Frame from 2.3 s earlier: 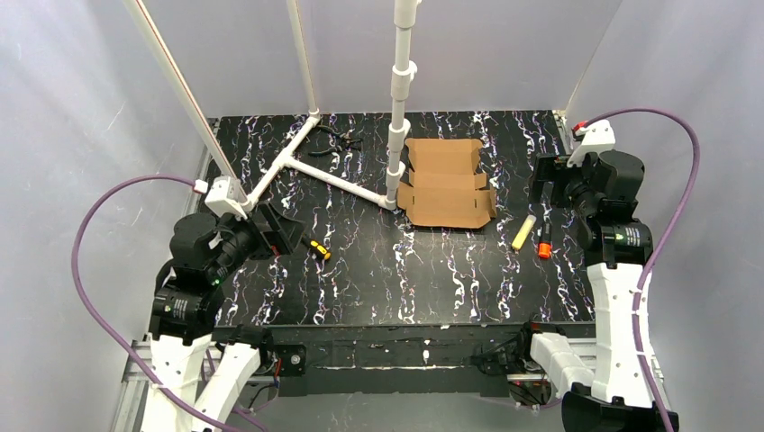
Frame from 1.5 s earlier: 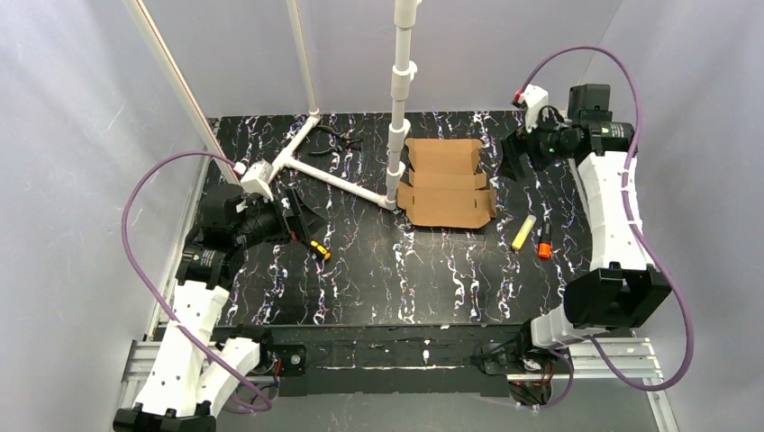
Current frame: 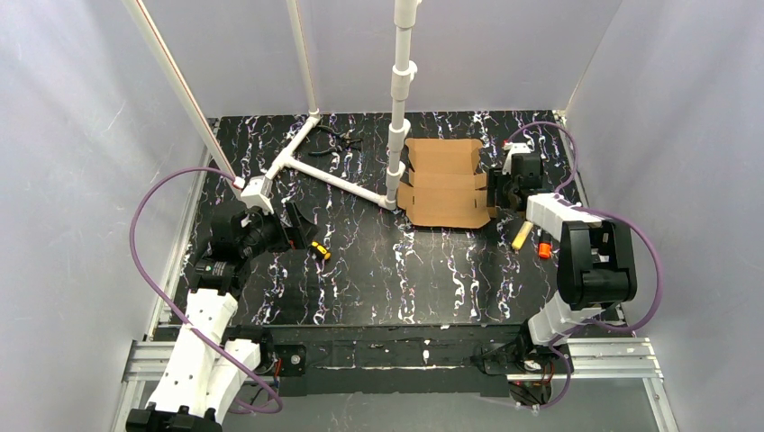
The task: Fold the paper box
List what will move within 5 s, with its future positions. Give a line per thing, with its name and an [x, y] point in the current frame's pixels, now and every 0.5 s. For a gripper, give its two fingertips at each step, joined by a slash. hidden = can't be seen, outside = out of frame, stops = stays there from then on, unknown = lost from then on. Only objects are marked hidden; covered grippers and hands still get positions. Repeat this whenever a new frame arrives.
brown cardboard box blank: [446, 185] [448, 185] [458, 201] [469, 217] [472, 257] [451, 274] [420, 275] [412, 268] [409, 259] [404, 252] [399, 245]
robot's left gripper: [289, 229]/[319, 227] [290, 230]/[320, 227] [292, 230]/[322, 228] [300, 225]/[327, 226] [320, 225]/[339, 226] [336, 230]/[352, 235] [334, 228]/[354, 237] [337, 236]/[357, 241] [351, 245]/[365, 245] [339, 235]/[357, 236] [339, 230]/[355, 234]
robot's right gripper: [491, 198]/[512, 197] [502, 196]/[502, 196] [531, 174]/[531, 174] [527, 198]/[527, 198] [529, 228]/[529, 228] [499, 231]/[499, 231] [459, 216]/[459, 216] [452, 209]/[452, 209] [451, 200]/[451, 200] [450, 200]/[450, 200] [450, 193]/[450, 193]

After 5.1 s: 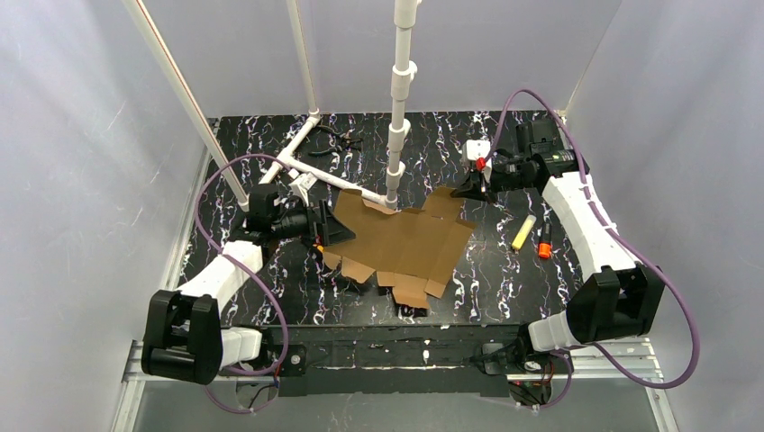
brown cardboard box blank: [398, 243] [394, 239] [391, 238] [392, 233] [394, 228] [395, 228] [393, 239] [387, 252] [388, 256] [389, 260] [389, 262]
robot's left gripper: [339, 231]/[355, 235] [348, 226]/[359, 234] [351, 225]/[357, 231] [352, 227]/[357, 232] [349, 225]/[355, 232] [352, 229]/[353, 229] [347, 232]/[348, 233] [352, 252]/[353, 252] stops
robot's right gripper: [450, 193]/[450, 193] [449, 190]/[449, 190] [449, 183]/[449, 183] [451, 183]/[451, 183] [451, 180]/[451, 180] [449, 183]/[449, 183] [455, 202]/[463, 183] [424, 209]/[424, 209] [414, 211]/[414, 211] [409, 218]/[409, 218] [402, 228]/[402, 228]

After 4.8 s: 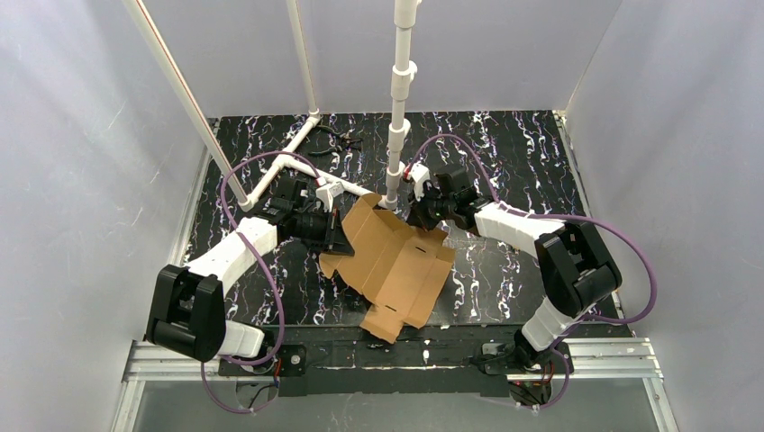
brown cardboard box blank: [389, 263] [388, 262] [387, 261] [386, 260] [386, 263] [385, 263] [384, 264] [385, 263] [386, 256] [387, 245] [389, 247]
robot's right gripper: [408, 220]/[408, 220] [400, 229]/[400, 229] [394, 243]/[394, 243] [391, 242]/[391, 242] [447, 209]/[447, 209] [450, 241]/[450, 241] [435, 257]/[435, 257] [436, 265]/[436, 265] [447, 247]/[448, 242] [465, 231]/[473, 220] [464, 226]/[475, 209]

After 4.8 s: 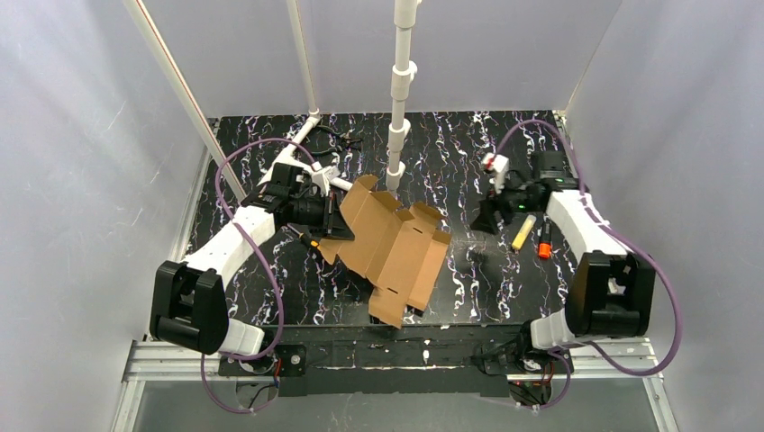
robot's left gripper: [354, 237]/[355, 237] [356, 239]/[357, 239] [356, 240]/[357, 240] [356, 239]/[357, 239] [353, 236]/[354, 236] [351, 220]/[352, 221] [360, 214]/[361, 215] [373, 233]/[375, 234] [376, 221]/[377, 223] stops
robot's right gripper: [469, 225]/[480, 208] [429, 223]/[434, 211] [433, 211]/[433, 211] [425, 219]/[425, 219] [450, 227]/[464, 205] [452, 243]/[460, 217] [459, 238]/[466, 212] [458, 241]/[464, 215] [434, 241]/[438, 213] [424, 226]/[432, 202] [424, 210]/[424, 210]

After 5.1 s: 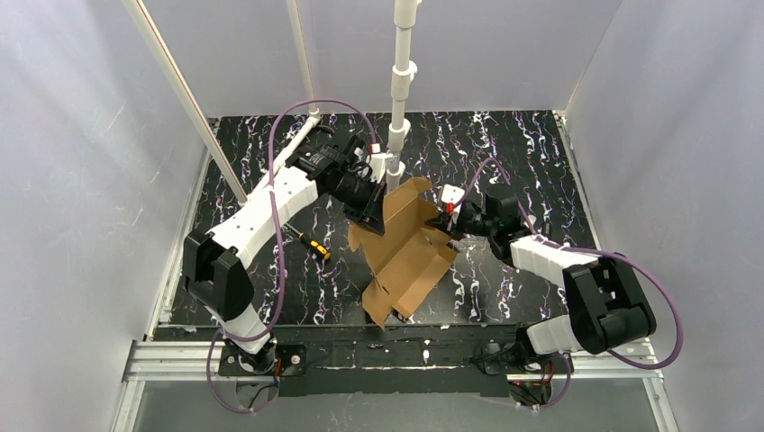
robot's left gripper: [383, 232]/[384, 232] [369, 220]/[370, 221] [368, 215]/[369, 215] [374, 229]/[375, 230] [368, 227]/[369, 227] [377, 227]/[378, 228] [385, 230]/[386, 230] [387, 232]/[388, 232] [391, 237]/[392, 237] stops
robot's right gripper: [426, 219]/[426, 219] [413, 206]/[413, 206] [416, 211]/[416, 211] [419, 227]/[421, 222] [425, 234]/[425, 226] [410, 260]/[410, 260] [407, 254]/[407, 254] [409, 255]/[409, 255] [413, 259]/[413, 259] [466, 233]/[470, 218] [449, 202]/[456, 194]

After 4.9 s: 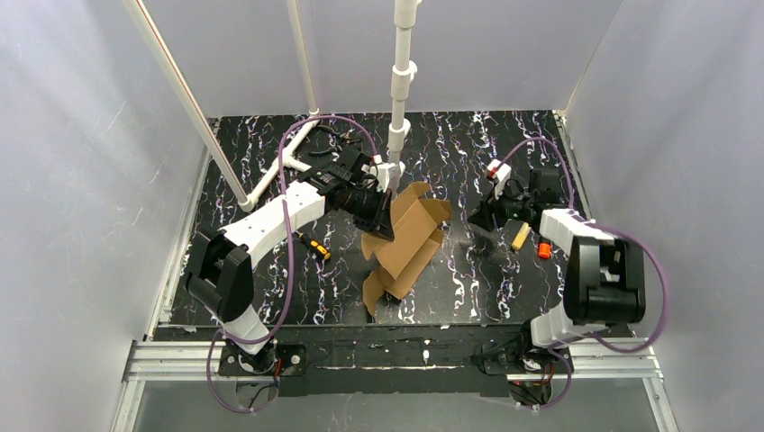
brown cardboard box blank: [403, 243] [402, 243] [400, 246] [399, 251] [397, 250] [396, 249] [394, 248] [393, 249] [392, 249] [390, 248] [387, 245]
robot's right gripper: [467, 218]/[476, 208] [439, 193]/[445, 187] [438, 223]/[441, 211] [441, 221]/[446, 201] [444, 223]/[449, 198] [441, 215]/[441, 215] [444, 225]/[444, 225] [429, 236]/[429, 236] [427, 247]/[429, 241] [446, 236]/[452, 220] [426, 232]/[431, 211]

